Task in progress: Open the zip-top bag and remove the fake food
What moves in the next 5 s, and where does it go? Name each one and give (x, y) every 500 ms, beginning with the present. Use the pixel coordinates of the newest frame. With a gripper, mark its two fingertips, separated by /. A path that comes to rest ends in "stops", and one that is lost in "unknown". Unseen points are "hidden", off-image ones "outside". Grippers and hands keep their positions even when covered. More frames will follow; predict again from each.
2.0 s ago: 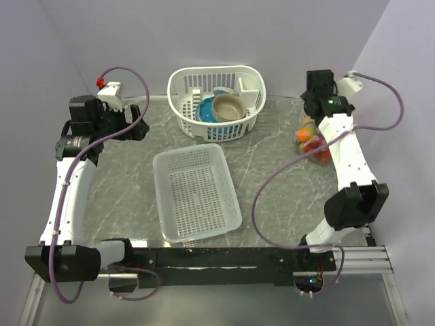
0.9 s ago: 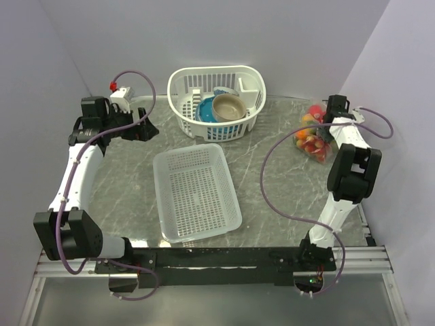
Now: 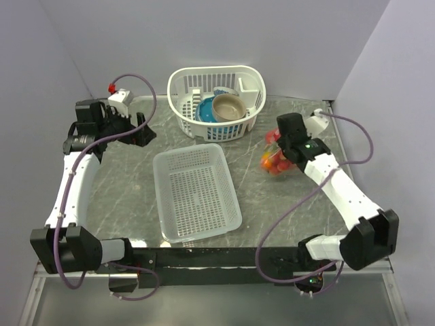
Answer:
clear zip-top bag of fake food: (281, 150) (290, 131) (298, 139) (291, 143) (293, 142) (296, 141) (276, 141) (159, 140) (144, 178) (135, 182) (135, 181)
shallow perforated plastic basket: (196, 193) (196, 193) (194, 194) (186, 196) (192, 195) (223, 192) (226, 192) stops
robot's left gripper: (136, 128)/(155, 134) (127, 172)/(143, 186) (151, 181)/(160, 200) (124, 160)/(137, 181) (144, 175)/(152, 197) (188, 181)/(192, 203) (161, 139)/(176, 159) (72, 140)/(95, 140) (94, 151)/(110, 153) (120, 165)/(133, 172) (141, 146)/(154, 157)
robot's right gripper: (287, 141)/(287, 141) (295, 123)/(295, 123) (303, 130)/(303, 130) (297, 134)/(297, 134) (298, 133)/(298, 133) (304, 132)/(304, 132) (282, 128)/(282, 128) (170, 129)/(170, 129) (147, 170)/(147, 170) (157, 167)/(174, 162) (167, 193)/(177, 187)

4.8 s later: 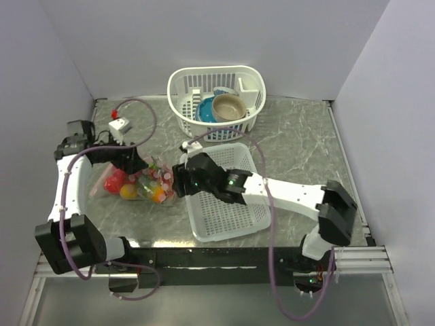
clear zip-top bag of fake food: (135, 181) (135, 181) (134, 182) (133, 183) (130, 183) (147, 183) (148, 182) (146, 181) (149, 178) stops
shallow perforated plastic basket: (226, 192) (236, 190) (236, 190) (236, 190) (236, 190) (236, 190) (238, 190) stops
robot's left gripper: (134, 153)/(148, 164) (141, 149)/(154, 159) (133, 161)/(148, 171) (131, 160)/(146, 170) (125, 169)/(140, 180) (133, 186)/(146, 198) (124, 157)/(139, 172) (127, 163)/(142, 175) (138, 155)/(152, 167) stops
robot's right gripper: (173, 187)/(185, 181) (177, 197)/(189, 192) (176, 199)/(189, 192) (142, 206)/(158, 196) (160, 182)/(176, 177) (155, 159)/(170, 156) (172, 169)/(189, 166) (154, 211)/(165, 206) (173, 217)/(184, 202) (173, 204)/(180, 192) (165, 208)/(172, 193)

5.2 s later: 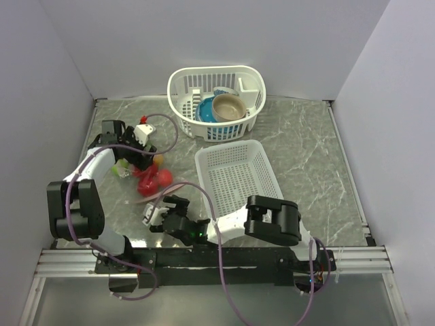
clear zip-top bag of fake food: (146, 174) (146, 175) (145, 173) (143, 170) (144, 169) (145, 167) (144, 165) (138, 153) (142, 151) (153, 150) (163, 150)
robot's left gripper: (137, 149)/(152, 163) (139, 149)/(154, 163) (131, 138)/(147, 151) (124, 141)/(140, 154) (119, 140)/(138, 148) (125, 139)/(143, 148) (110, 121)/(129, 129) (107, 117)/(126, 135) (114, 121)/(126, 139) (133, 145)/(146, 165) (136, 126)/(150, 144)
robot's right gripper: (164, 213)/(172, 195) (156, 202)/(164, 188) (165, 187)/(165, 187) (162, 200)/(171, 183) (161, 200)/(170, 180) (157, 195)/(159, 190) (161, 189)/(161, 189) (153, 144)/(153, 144) (155, 130)/(155, 130) (166, 127)/(166, 127) (168, 126)/(168, 126)

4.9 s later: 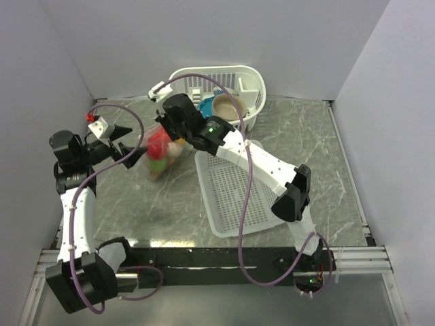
clear zip-top bag of fake food: (163, 150) (164, 151) (167, 153) (171, 155) (173, 156) (173, 156) (174, 157) (175, 157) (175, 157) (177, 162) (178, 160)
robot's left gripper: (132, 130)/(148, 147) (145, 138)/(155, 153) (148, 137)/(148, 137) (145, 138)/(145, 138) (145, 138)/(145, 138) (146, 140)/(146, 140) (147, 143)/(147, 143) (147, 143)/(147, 143) (147, 143)/(147, 143) (147, 141)/(147, 141) (147, 141)/(149, 146)
robot's right gripper: (168, 125)/(168, 125) (171, 125)/(171, 125) (177, 130)/(177, 130) (168, 153)/(185, 136) (150, 152)/(161, 131) (141, 149)/(148, 136) (140, 139)/(145, 130) (138, 143)/(146, 130) (142, 137)/(143, 136) (145, 142)/(145, 142) (153, 136)/(153, 136)

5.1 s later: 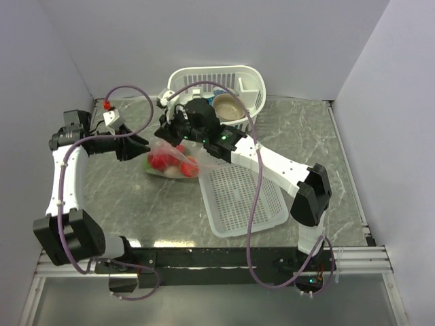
clear zip-top bag of fake food: (178, 159) (178, 159) (177, 154) (177, 154) (175, 155) (171, 155) (158, 154) (146, 140) (149, 153) (154, 175) (153, 183)
robot's left gripper: (148, 142)/(150, 148) (151, 136)/(154, 150) (155, 132)/(157, 148) (160, 138)/(160, 140) (160, 137)/(160, 137) (158, 138)/(158, 138) (131, 124)/(131, 124) (124, 110)/(124, 110) (143, 150)/(143, 150) (151, 173)/(151, 175) (149, 164)/(153, 182)
robot's right gripper: (155, 133)/(155, 133) (155, 134)/(155, 134) (153, 132)/(153, 132) (152, 133)/(152, 133) (154, 134)/(154, 134) (169, 141)/(169, 141) (197, 154)/(197, 154) (181, 149)/(199, 133) (185, 157)/(200, 143) (177, 189)/(187, 181) (179, 189)/(186, 184)

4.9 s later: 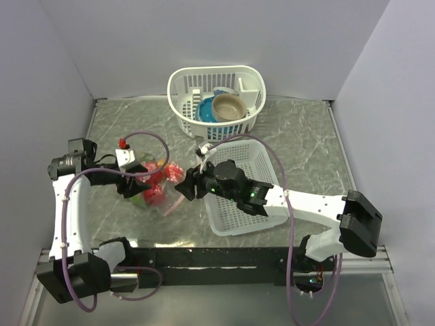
clear zip-top bag of fake food: (154, 183) (152, 184) (151, 184) (165, 195) (176, 205) (175, 207) (175, 207) (175, 207) (174, 207) (161, 196) (145, 190)
robot's left gripper: (148, 170)/(152, 185) (135, 158)/(140, 164) (115, 164)/(124, 168) (136, 173)/(142, 179) (127, 172)/(135, 179) (143, 179)/(147, 185) (147, 180)/(147, 180) (145, 178)/(148, 185) (149, 184)/(149, 184) (133, 165)/(133, 165) (119, 158)/(119, 158)
robot's right gripper: (175, 187)/(185, 180) (183, 200)/(188, 197) (172, 195)/(179, 190) (150, 175)/(155, 172) (174, 194)/(176, 192) (172, 195)/(174, 194) (172, 195)/(174, 194) (170, 195)/(172, 194) (171, 195)/(172, 194) (163, 192)/(175, 184) (171, 207)/(188, 195)

